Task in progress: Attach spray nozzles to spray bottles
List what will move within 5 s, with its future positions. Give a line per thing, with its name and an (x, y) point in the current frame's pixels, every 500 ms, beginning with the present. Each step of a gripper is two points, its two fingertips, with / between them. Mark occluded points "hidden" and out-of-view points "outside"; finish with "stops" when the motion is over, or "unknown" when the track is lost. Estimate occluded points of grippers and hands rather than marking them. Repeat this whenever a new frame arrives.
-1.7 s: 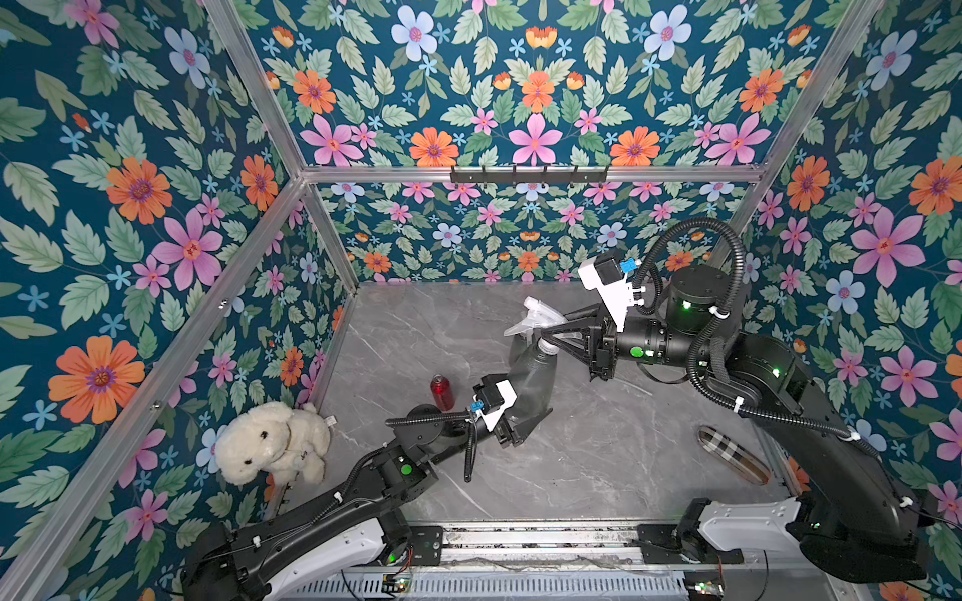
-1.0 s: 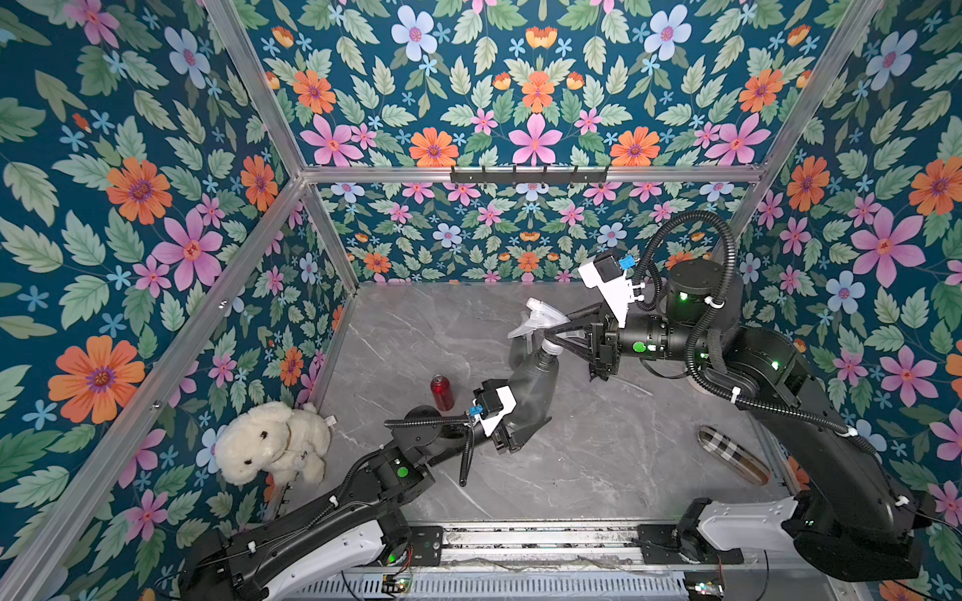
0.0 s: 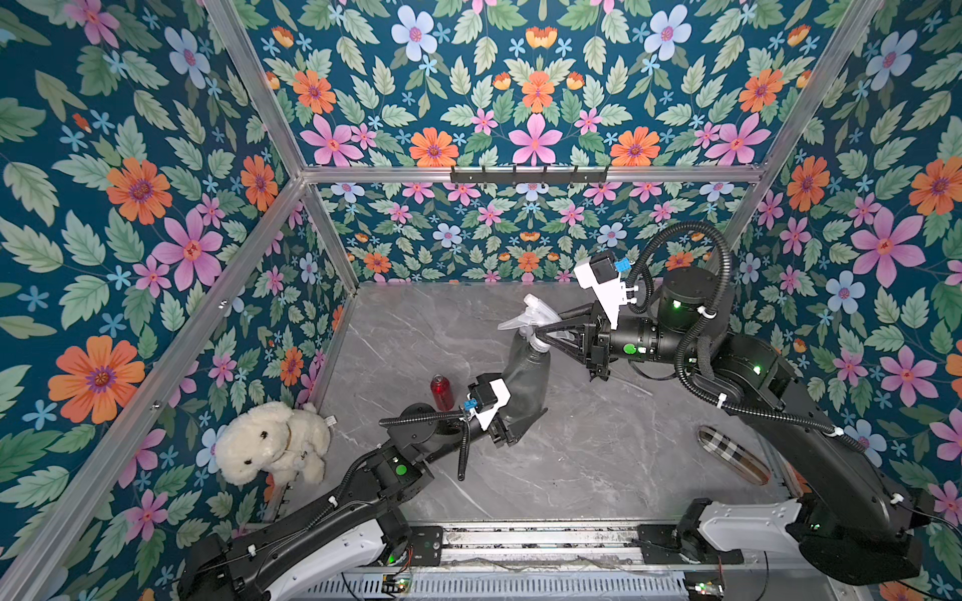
translucent grey spray bottle: (526, 388) (526, 384) (525, 381) (522, 375) (517, 365) (513, 358) (515, 361) (517, 372) (522, 385) (525, 388) (521, 381)
white trigger spray nozzle: (534, 319) (531, 316) (529, 313) (525, 306) (518, 295) (511, 287) (506, 294) (511, 307) (523, 320) (531, 324) (525, 317)
left gripper: (549, 409)/(510, 383) (548, 405)/(509, 380) (547, 401)/(508, 377) (544, 392)/(505, 372) (538, 376)/(498, 361) (533, 365)/(493, 354) (538, 374)/(496, 359) (544, 388)/(501, 370) (549, 402)/(506, 380) (551, 408)/(509, 384) (549, 398)/(505, 379)
right gripper: (534, 332)/(538, 326) (532, 329)/(536, 323) (530, 326)/(533, 320) (524, 320)/(528, 314) (513, 309)/(519, 304) (504, 302)/(511, 297) (504, 311)/(510, 304) (511, 324)/(516, 317) (523, 338)/(527, 331) (529, 342)/(534, 334) (532, 352)/(550, 327)

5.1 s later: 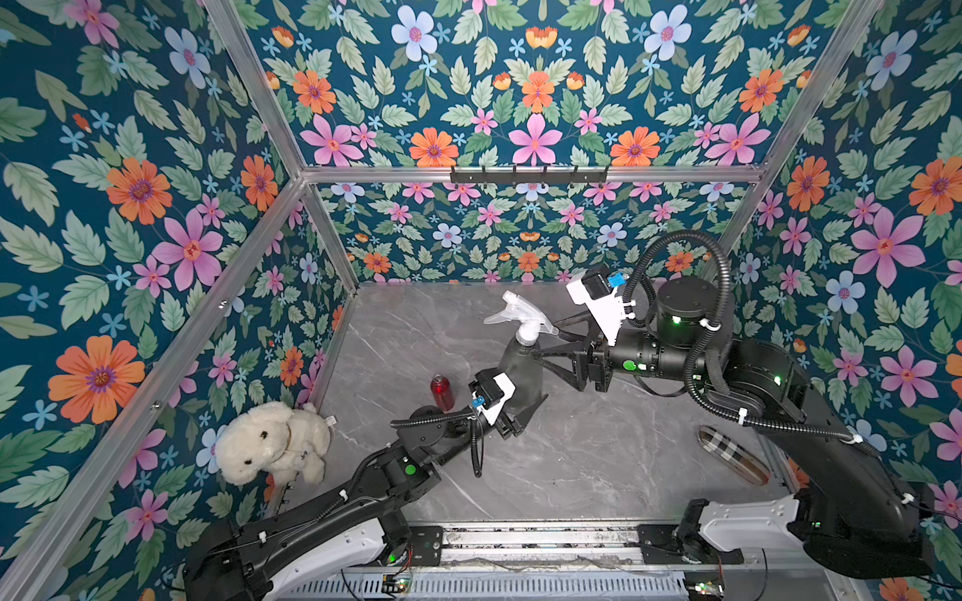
white trigger spray nozzle: (523, 316) (514, 308) (517, 312) (514, 318) (520, 324) (522, 322) (521, 315) (519, 305) (518, 305) (519, 302) (521, 295)
left gripper: (549, 395)/(504, 377) (547, 388)/(501, 371) (550, 393)/(505, 375) (552, 403)/(508, 381) (553, 410)/(510, 386) (553, 408)/(509, 385) (551, 396)/(507, 378) (547, 383)/(504, 368) (547, 380)/(503, 366) stops
right gripper: (532, 355)/(553, 325) (532, 361)/(549, 328) (517, 334)/(534, 309) (523, 320)/(529, 313) (528, 326)/(534, 317) (531, 327)/(537, 318) (529, 322)/(536, 314) (525, 315)/(534, 309) (524, 316)/(534, 310) (517, 331)/(530, 321) (522, 347)/(542, 326)

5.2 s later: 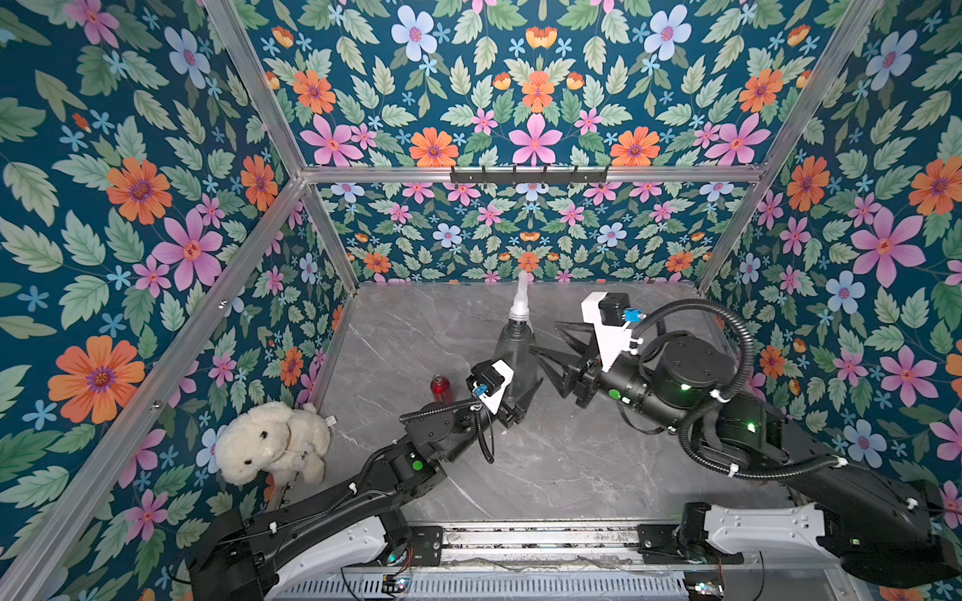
translucent grey spray bottle: (516, 362) (522, 388) (527, 404) (528, 403) (532, 398) (533, 397) (525, 387) (517, 370) (508, 361) (511, 362) (519, 373)
white trigger spray nozzle: (520, 296) (539, 321) (553, 336) (553, 339) (553, 337) (552, 338) (541, 331) (526, 317) (513, 308) (515, 308) (534, 315)
left gripper: (544, 377)/(499, 362) (549, 408)/(505, 385) (553, 428)/(511, 398) (553, 426)/(512, 397) (555, 419)/(515, 391) (553, 419)/(515, 390) (548, 407)/(509, 383) (541, 389)/(501, 370) (535, 376)/(491, 361) (538, 377)/(494, 362) (548, 390)/(503, 372)
right gripper: (529, 349)/(555, 323) (557, 345)/(579, 309) (561, 347)/(571, 311) (553, 344)/(557, 325) (552, 338)/(557, 331) (548, 339)/(552, 333) (535, 332)/(541, 327) (523, 320)/(529, 316) (510, 313)/(516, 308) (513, 313)/(519, 308) (515, 329)/(535, 320)

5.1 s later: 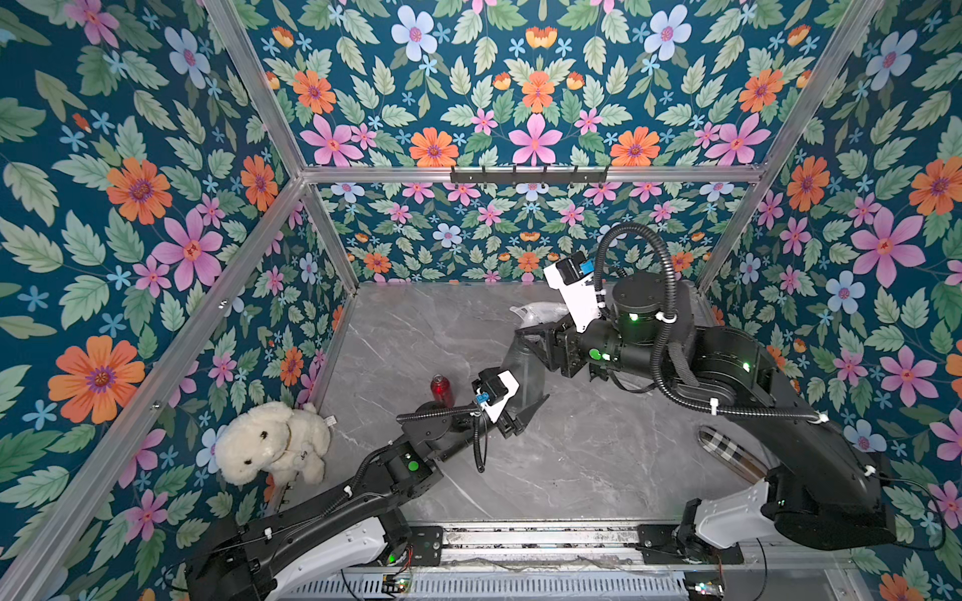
translucent grey spray bottle: (522, 376) (531, 391) (531, 389) (523, 372) (518, 357) (516, 355) (512, 351) (511, 358) (517, 381) (525, 401) (529, 407)
white trigger spray nozzle: (538, 317) (555, 332) (550, 330) (539, 316) (530, 306) (525, 302) (516, 299) (506, 310) (514, 329) (527, 346) (533, 349)
left gripper: (550, 394)/(505, 374) (555, 410)/(513, 385) (555, 409)/(513, 384) (548, 390)/(505, 371) (542, 369)/(499, 356) (538, 365)/(496, 353) (534, 364)/(492, 352) (536, 374)/(493, 359) (544, 406)/(500, 381) (548, 432)/(508, 398) (550, 440)/(512, 402)
right gripper: (516, 334)/(538, 323) (537, 353)/(562, 320) (530, 341)/(544, 328) (519, 321)/(528, 316) (514, 311)/(525, 306) (505, 319)/(526, 311) (511, 346)/(540, 327) (545, 356)/(570, 328) (550, 371)/(566, 334) (543, 373)/(556, 329) (535, 365)/(550, 331)

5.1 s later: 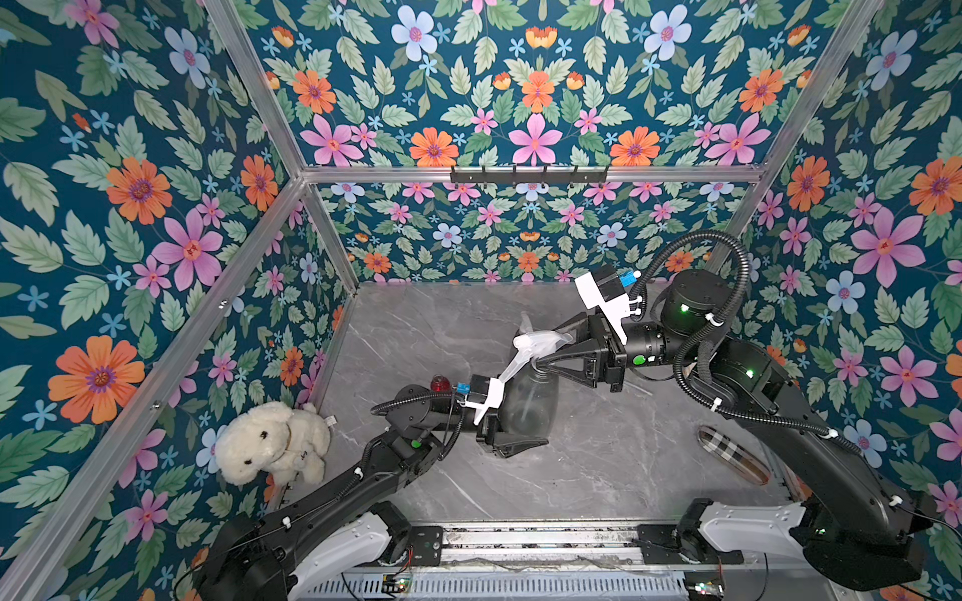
translucent grey spray bottle: (529, 407) (525, 400) (521, 380) (517, 360) (518, 355) (528, 372) (539, 389) (540, 389) (528, 364) (523, 355) (526, 363)
white trigger spray nozzle: (534, 349) (519, 335) (516, 317) (514, 298) (519, 292) (536, 305) (553, 318) (553, 317) (535, 299) (534, 293) (543, 306)
left gripper: (550, 440)/(513, 403) (549, 430)/(508, 397) (545, 405)/(503, 379) (541, 381)/(499, 362) (542, 374)/(500, 357) (551, 393)/(510, 370) (560, 412)/(520, 384) (563, 411)/(522, 384) (554, 380)/(511, 362) (547, 370)/(505, 354) (551, 381)/(509, 361)
right gripper: (534, 364)/(549, 332) (528, 349)/(543, 326) (518, 353)/(537, 332) (509, 358)/(531, 338) (509, 359)/(532, 339) (523, 356)/(544, 334) (537, 353)/(556, 328) (536, 345)/(554, 323) (516, 321)/(538, 308) (524, 351)/(548, 331) (558, 334)/(581, 316)

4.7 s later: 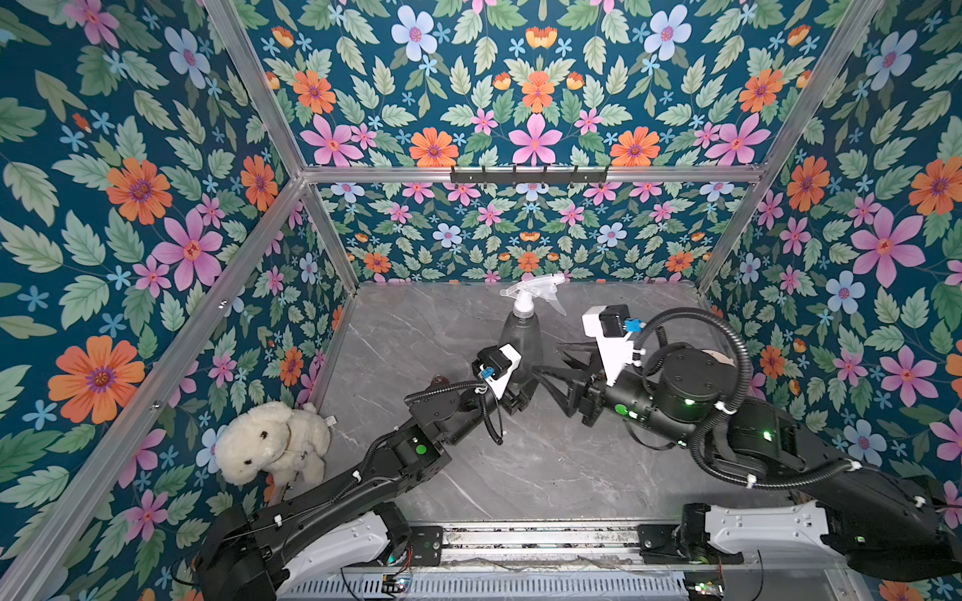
translucent grey spray bottle: (522, 353) (529, 370) (529, 369) (538, 389) (543, 397) (535, 378) (529, 368) (529, 377) (538, 394) (534, 377) (531, 366)
white trigger spray nozzle: (535, 293) (549, 314) (539, 319) (546, 338) (550, 343) (534, 324) (525, 314) (526, 319) (535, 326) (527, 313) (527, 304)
left gripper: (544, 370)/(504, 353) (556, 389)/(513, 367) (553, 387)/(511, 367) (561, 411)/(520, 384) (563, 422)/(525, 390) (562, 397)/(518, 374) (557, 385)/(513, 365) (554, 401)/(513, 374) (559, 422)/(522, 388) (560, 400)/(517, 374) (559, 384)/(514, 364)
right gripper: (531, 370)/(555, 344) (576, 311)/(598, 297) (528, 359)/(550, 334) (547, 354)/(563, 328) (548, 350)/(565, 325) (532, 332)/(550, 315) (542, 331)/(561, 311) (562, 344)/(582, 315) (540, 337)/(559, 320) (529, 323)/(547, 312) (527, 314)/(547, 308)

